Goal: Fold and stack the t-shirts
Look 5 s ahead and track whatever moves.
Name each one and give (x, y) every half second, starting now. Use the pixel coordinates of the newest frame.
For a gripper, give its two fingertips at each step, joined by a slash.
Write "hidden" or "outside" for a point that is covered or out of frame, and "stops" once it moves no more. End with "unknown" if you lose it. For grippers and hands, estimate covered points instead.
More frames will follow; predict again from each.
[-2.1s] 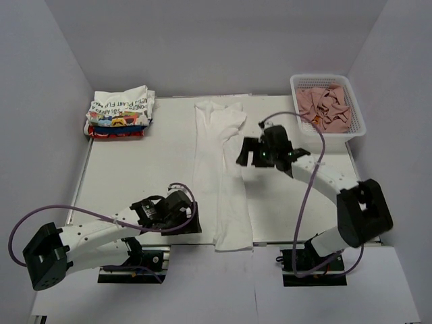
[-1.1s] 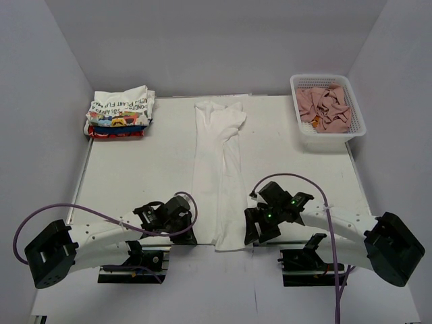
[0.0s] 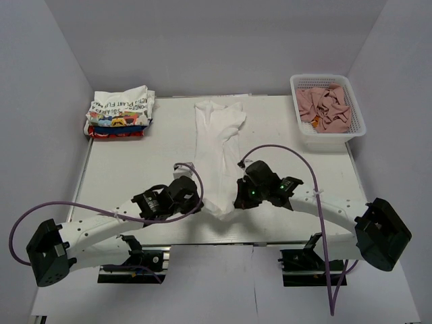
white t-shirt: (219, 159) (219, 149) (219, 145) (218, 144) (218, 143) (219, 140) (220, 134) (220, 134) (220, 135) (219, 142) (222, 149)
robot's left gripper: (201, 204)/(202, 204) (200, 164)/(201, 164) (200, 146)/(201, 146) (191, 142)/(208, 139) (181, 150)/(201, 146) (173, 176)/(193, 171) (174, 177)/(194, 172) (186, 172)/(200, 169) (195, 168)/(197, 168) (193, 176)/(193, 176) (199, 170)/(199, 170)
robot's right gripper: (235, 206)/(235, 206) (232, 163)/(232, 163) (234, 147)/(234, 147) (230, 144)/(235, 145) (220, 142)/(236, 143) (201, 149)/(213, 149) (210, 134)/(222, 135) (232, 164)/(247, 164) (235, 168)/(240, 169) (242, 174)/(242, 174) (251, 173)/(251, 173)

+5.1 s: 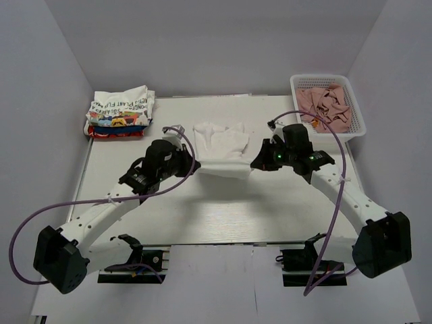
white t-shirt: (222, 151) (223, 147) (220, 136) (215, 132) (214, 132) (214, 132) (216, 147) (219, 180) (221, 185) (224, 178) (224, 178)
robot's left gripper: (200, 164)/(200, 164) (199, 132)/(199, 132) (194, 115)/(194, 115) (177, 120)/(193, 112) (191, 119)/(207, 111) (194, 117)/(209, 109) (197, 144)/(214, 138) (191, 150)/(210, 146) (191, 163)/(209, 159) (185, 158)/(203, 154) (201, 167)/(220, 165)
robot's right gripper: (252, 165)/(252, 165) (249, 134)/(249, 134) (240, 113)/(240, 113) (236, 106)/(247, 109) (221, 114)/(231, 114) (219, 130)/(228, 132) (223, 163)/(234, 164) (226, 166)/(238, 162) (218, 155)/(230, 159) (223, 149)/(234, 152) (242, 162)/(257, 162)

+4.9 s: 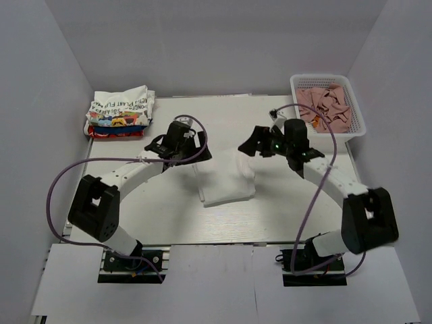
robot's left gripper: (192, 161)/(211, 157) (209, 195)/(227, 195) (209, 194)/(227, 195) (208, 193)/(226, 193) (211, 190)/(229, 191) (210, 187)/(228, 188) (207, 162)/(227, 162) (203, 157)/(222, 155) (197, 152)/(217, 150) (188, 168)/(208, 167) (201, 171)/(210, 171)
robot's right gripper: (238, 148)/(252, 147) (251, 193)/(264, 192) (251, 191)/(256, 191) (258, 187)/(258, 187) (265, 184)/(265, 184) (267, 182)/(273, 182) (241, 158)/(255, 158) (232, 166)/(243, 170) (237, 153)/(250, 152) (248, 163)/(263, 162) (256, 167)/(274, 165)

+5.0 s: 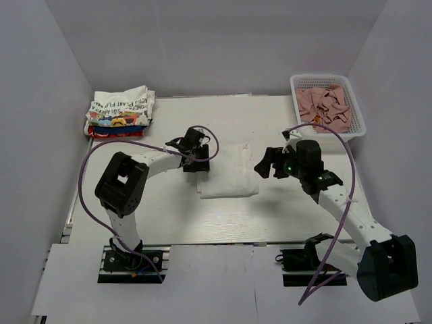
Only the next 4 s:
white t-shirt: (227, 171) (221, 167) (201, 149) (178, 127) (156, 106) (136, 99) (125, 104) stops
robot's left gripper: (197, 171)/(209, 170) (208, 165)/(208, 165) (186, 133)/(186, 133) (159, 103)/(159, 103) (143, 85)/(143, 85) (116, 86)/(116, 86) (95, 98)/(95, 98) (80, 98)/(102, 97) (97, 94)/(118, 87)
robot's right gripper: (255, 167)/(272, 165) (263, 167)/(282, 165) (267, 170)/(287, 168) (268, 171)/(287, 170) (267, 173)/(287, 172) (267, 173)/(287, 173) (264, 169)/(284, 168) (261, 166)/(280, 166) (261, 162)/(280, 162)

